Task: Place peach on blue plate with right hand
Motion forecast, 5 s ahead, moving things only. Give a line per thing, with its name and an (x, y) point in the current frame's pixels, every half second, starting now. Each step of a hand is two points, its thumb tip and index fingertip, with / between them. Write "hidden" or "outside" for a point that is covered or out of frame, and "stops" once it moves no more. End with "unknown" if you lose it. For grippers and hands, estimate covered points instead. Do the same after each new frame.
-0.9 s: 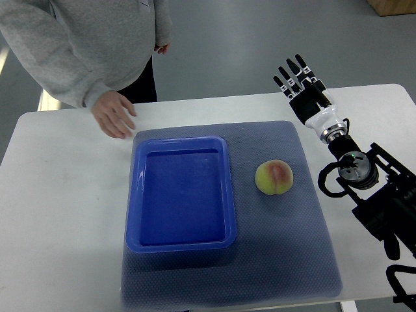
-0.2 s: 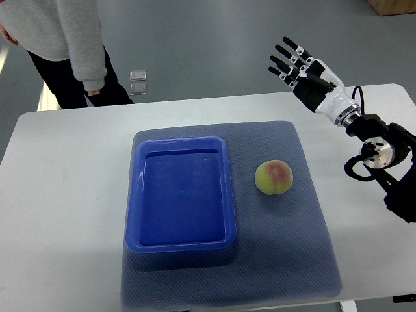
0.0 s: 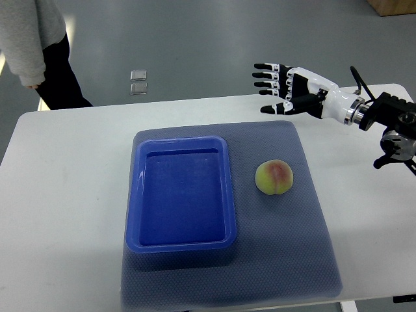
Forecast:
yellow-red peach: (274, 177) (274, 177) (274, 177) (274, 177) (274, 179) (294, 102) (283, 56) (180, 133) (170, 187) (175, 188) (174, 188)
black and white robot hand: (262, 110)/(255, 66) (292, 143)/(273, 105) (304, 170)/(278, 134) (288, 186)/(265, 150) (274, 198)/(254, 166) (292, 119)/(272, 91) (281, 78)/(254, 45) (179, 150)/(157, 126) (170, 202)/(150, 181) (181, 182)/(160, 154) (192, 118)/(170, 72)

